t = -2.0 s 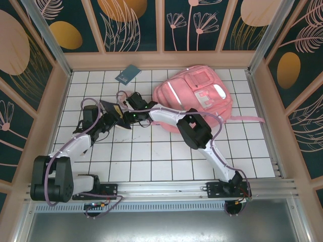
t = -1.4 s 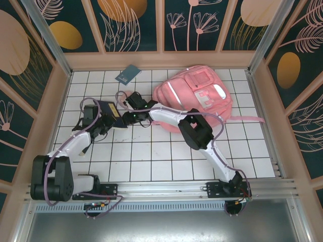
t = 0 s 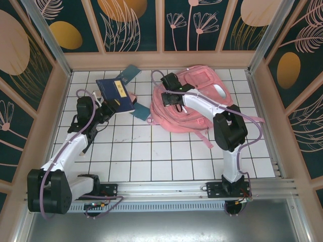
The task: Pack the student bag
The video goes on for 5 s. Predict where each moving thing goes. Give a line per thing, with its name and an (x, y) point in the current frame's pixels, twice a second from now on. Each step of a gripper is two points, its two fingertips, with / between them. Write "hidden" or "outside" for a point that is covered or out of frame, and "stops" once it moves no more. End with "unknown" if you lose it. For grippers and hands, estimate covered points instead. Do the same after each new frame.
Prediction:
navy book with yellow label: (115, 96) (138, 95) hidden hidden hidden hidden hidden hidden hidden hidden hidden
pink backpack: (192, 99) (186, 96) (187, 95) (188, 94) (188, 94) (188, 94) (187, 95) (188, 97) stops
pink pencil sharpener: (128, 99) (122, 96) stops
small teal wallet: (140, 111) (136, 108) stops
robot's left gripper: (117, 104)/(118, 103) (138, 103)/(139, 102) (170, 94)/(171, 93) (194, 96)/(195, 95) (184, 98)/(194, 92) (186, 100)/(192, 97) (182, 100)/(191, 97) (145, 95)/(156, 90) (126, 88)/(132, 85) (121, 71)/(122, 71) (126, 76)/(126, 75)
robot's right gripper: (170, 98)/(170, 98) (177, 73)/(177, 73) (183, 68)/(184, 68) (186, 67)/(186, 67) (187, 67)/(187, 67) (186, 68)/(187, 68) (186, 70)/(186, 70) (178, 82)/(178, 82) (166, 93)/(175, 93) (163, 86)/(179, 87) (164, 84)/(180, 85)

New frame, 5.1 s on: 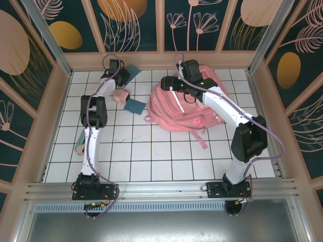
teal notebook: (128, 75) (125, 93) (122, 109) (120, 111) (120, 110) (119, 107) stops
pink pencil sharpener: (121, 97) (122, 113) (122, 126) stops
small teal wallet: (135, 106) (137, 109) (139, 112) (139, 112) (139, 113) (140, 117) (141, 121) stops
robot's left gripper: (126, 77)/(126, 77) (121, 94)/(121, 94) (117, 114)/(118, 113) (108, 119)/(113, 114) (106, 124)/(110, 120) (107, 118)/(110, 116) (107, 116)/(110, 114) (109, 115)/(112, 113) stops
robot's right gripper: (164, 83)/(181, 84) (163, 84)/(179, 85) (145, 91)/(159, 89) (132, 98)/(139, 97) (130, 100)/(136, 99) (132, 111)/(137, 110) (128, 97)/(135, 96) (129, 101)/(135, 101) (130, 103)/(134, 103) (130, 106)/(133, 107) (130, 107)/(134, 108)

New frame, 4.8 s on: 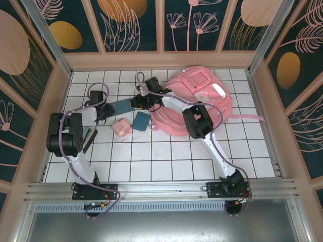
teal notebook: (121, 107) (122, 107) (122, 106) (124, 106) (127, 106) (130, 106) (128, 109) (127, 112) (127, 112) (128, 112) (125, 111)
robot's left gripper: (108, 114)/(112, 112) (110, 115)/(115, 112) (111, 115)/(115, 112) (118, 116)/(123, 113) (117, 116)/(122, 112) (113, 112)/(118, 109) (112, 114)/(116, 111) (112, 113)/(117, 110) (112, 118)/(115, 115) (114, 114)/(115, 114) (112, 113)/(112, 113)
robot's right gripper: (130, 107)/(133, 107) (131, 106)/(134, 107) (129, 102)/(133, 103) (122, 108)/(127, 108) (130, 108)/(135, 108) (131, 97)/(136, 97) (129, 108)/(135, 108) (134, 103)/(141, 103) (135, 105)/(142, 105) (134, 108)/(140, 108) (133, 108)/(138, 109)

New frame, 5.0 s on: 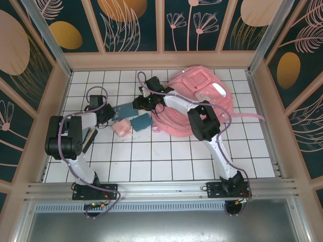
teal notebook: (125, 111) (124, 110) (125, 107) (131, 103) (138, 86) (138, 81) (134, 83) (134, 84) (134, 86) (136, 88) (138, 91)
robot's left gripper: (112, 113)/(112, 113) (112, 114)/(112, 113) (119, 118)/(119, 118) (116, 114)/(121, 109) (118, 94)/(122, 86) (123, 86)/(124, 80) (124, 91)/(124, 84) (123, 86)/(123, 86) (123, 88)/(123, 87) (123, 89)/(123, 88) (123, 91)/(123, 90)
robot's right gripper: (133, 108)/(138, 109) (131, 106)/(136, 107) (123, 105)/(127, 106) (132, 103)/(134, 104) (143, 81)/(144, 82) (140, 78)/(141, 80) (137, 79)/(137, 81) (136, 80)/(137, 83) (157, 86)/(165, 88) (168, 106)/(176, 104) (172, 102)/(173, 102)

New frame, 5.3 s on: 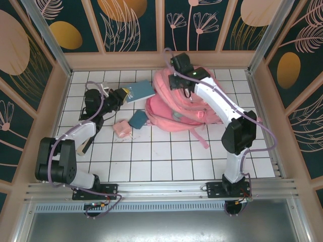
pink pencil sharpener: (122, 129) (122, 129) (122, 129) (122, 129) (122, 129) (122, 129) (122, 129) (121, 129) (121, 130) (128, 119) (149, 102)
small teal wallet: (138, 119) (136, 118) (133, 117) stops
pale green pencil case: (178, 111) (176, 108) (175, 105) (174, 105) (173, 104) (173, 105) (174, 107) stops
robot's left gripper: (128, 93)/(128, 92) (152, 95)/(153, 95) (188, 95)/(188, 94) (186, 98)/(193, 93) (160, 97)/(169, 91) (130, 106)/(146, 103) (120, 124)/(136, 126) (111, 127)/(128, 128) (114, 126)/(125, 127) (119, 120)/(130, 119) (143, 94)/(152, 90)
robot's right gripper: (176, 81)/(176, 81) (184, 70)/(184, 70) (183, 69)/(184, 69) (186, 69)/(187, 69) (184, 74)/(185, 74) (181, 77)/(181, 77) (179, 81)/(180, 81) stops

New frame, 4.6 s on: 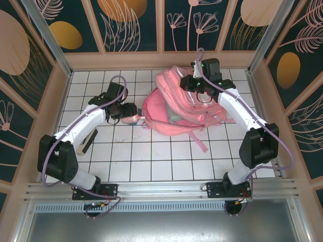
pink pencil sharpener: (130, 116) (154, 98) (155, 112) (165, 117) (165, 118) (162, 118) (161, 118) (159, 120) stops
small teal wallet: (132, 116) (132, 116) (132, 116) (132, 116) (132, 116) (132, 116) (132, 116) (132, 116) (132, 116) (133, 114) (134, 107)
robot's left gripper: (123, 114)/(133, 112) (147, 97)/(156, 93) (147, 111)/(157, 108) (155, 119)/(166, 114) (152, 119)/(166, 113) (148, 115)/(164, 108) (124, 111)/(139, 103) (119, 115)/(129, 111) (122, 119)/(131, 116) (127, 119)/(128, 118) (134, 111)/(135, 110)
robot's right gripper: (180, 83)/(180, 83) (180, 83)/(180, 84) (180, 84)/(181, 84) (180, 84)/(180, 85) (180, 85)/(180, 85) (180, 85)/(180, 85) (179, 85)/(179, 86) (173, 90)/(174, 90) (174, 90)/(174, 90) (175, 89)/(175, 89) (182, 82)/(182, 83)

